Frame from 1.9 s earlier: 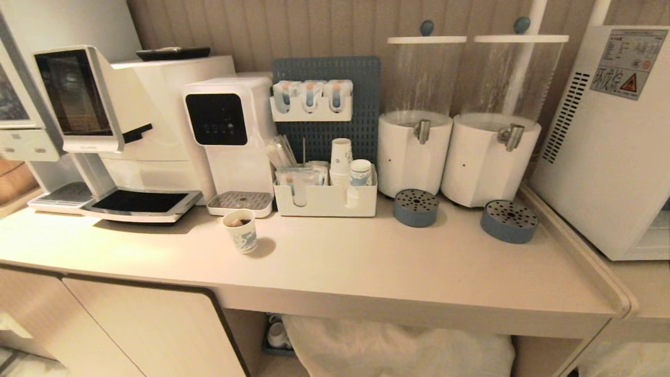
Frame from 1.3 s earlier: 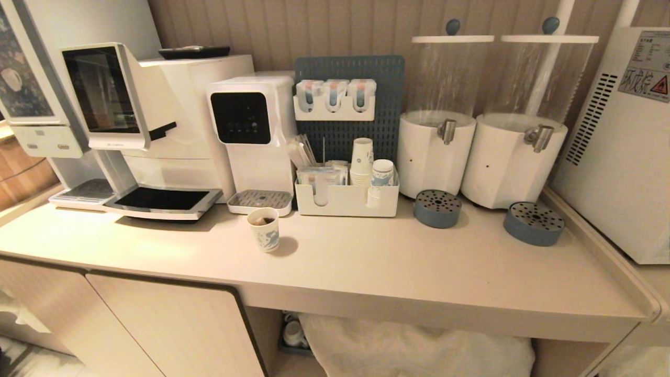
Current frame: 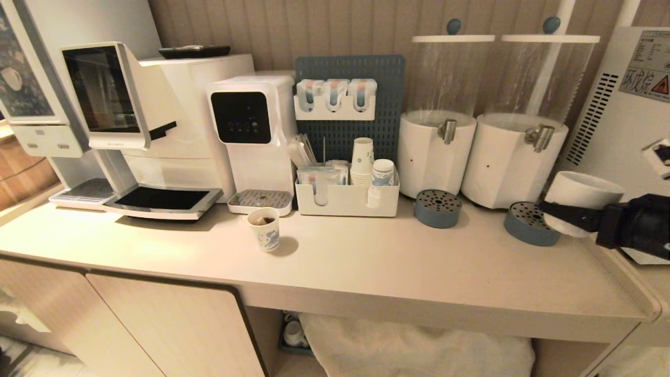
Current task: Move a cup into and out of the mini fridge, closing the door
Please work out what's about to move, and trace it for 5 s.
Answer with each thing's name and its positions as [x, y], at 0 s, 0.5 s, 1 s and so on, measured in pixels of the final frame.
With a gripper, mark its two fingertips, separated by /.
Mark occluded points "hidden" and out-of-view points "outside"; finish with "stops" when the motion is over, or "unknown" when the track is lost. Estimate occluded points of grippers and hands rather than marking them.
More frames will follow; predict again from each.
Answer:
white ceramic mug: [582, 204] [533, 229] [512, 236] [501, 234] stops
robot's right gripper: [538, 214]/[568, 212] [500, 256]/[514, 238] [487, 255]/[502, 240] [479, 251]/[494, 237] [477, 252]/[494, 241] [478, 254]/[497, 242] [481, 259]/[500, 247] [503, 265]/[526, 251] [550, 265]/[571, 252] [654, 257]/[654, 256] outside

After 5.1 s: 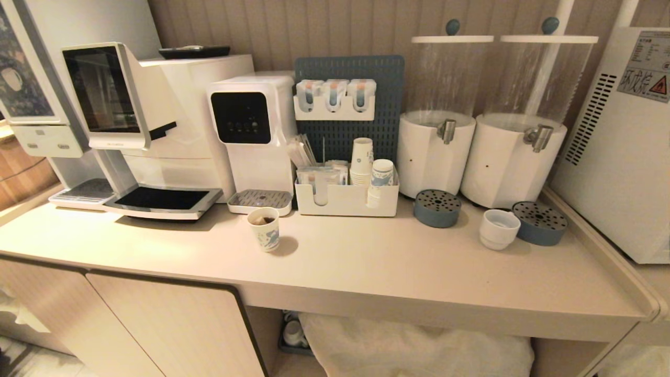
white ceramic mug: [499, 229] [499, 229] [499, 229] [496, 225] [483, 211] [465, 200] [433, 200] [391, 200] [351, 200] [310, 201] [268, 204]
mini fridge glass door: hidden hidden hidden hidden hidden hidden hidden [657, 218] [643, 201] [623, 188] [597, 184]

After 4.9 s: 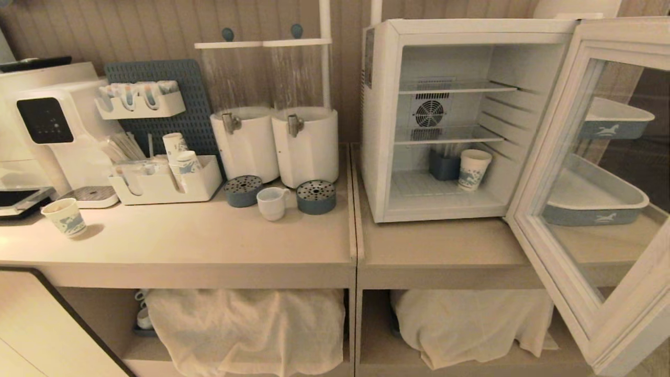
white ceramic mug: [273, 203] [230, 207] [194, 210] [180, 213] stops
mini fridge glass door: [601, 184] [569, 184] [536, 184] [520, 183] [520, 183] [519, 183] [501, 181] [443, 172] [379, 152] [356, 136] [357, 131]
robot's right gripper: outside outside outside outside outside [597, 184]/[597, 184] [543, 184]/[542, 184] [464, 170]/[464, 170] [404, 124]/[405, 124] [402, 148]/[403, 148] [407, 154]/[408, 155]

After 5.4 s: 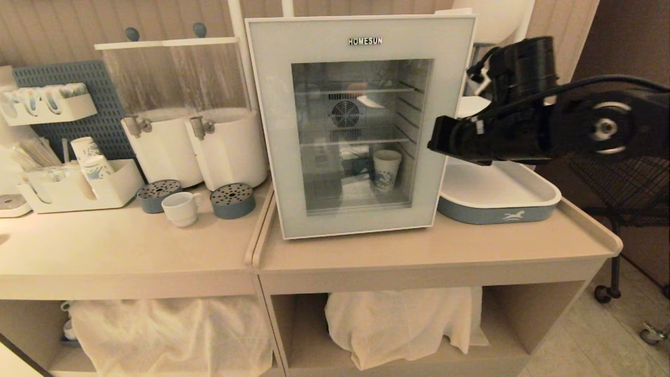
white ceramic mug: [181, 209] [181, 210] [181, 210] [181, 210] [181, 210] [181, 210] [181, 211] [182, 212] [222, 202] [262, 192] [303, 180]
mini fridge glass door: [358, 130] [357, 131] [357, 131] [357, 131] [357, 131] [357, 131] [357, 131] [359, 132] [402, 126] [444, 120] [481, 115]
robot's right gripper: [433, 152]/[434, 152] [638, 132]/[640, 133] outside outside outside outside outside stops

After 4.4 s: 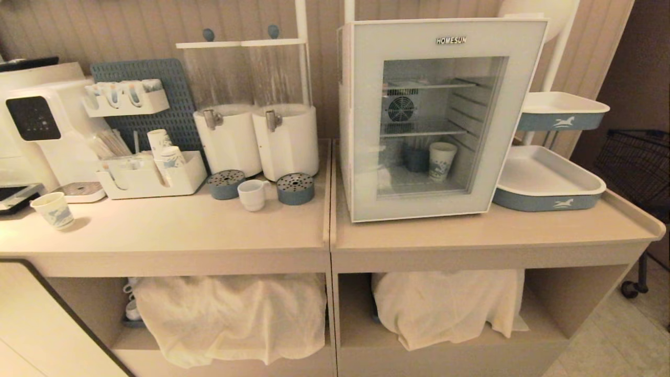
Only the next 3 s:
white ceramic mug: [253, 195] [295, 183] [336, 170] [374, 167] [411, 167] [436, 167] [448, 167]
mini fridge glass door: [437, 121] [473, 116] [510, 111] [564, 111] [607, 113] [629, 115] [639, 117]

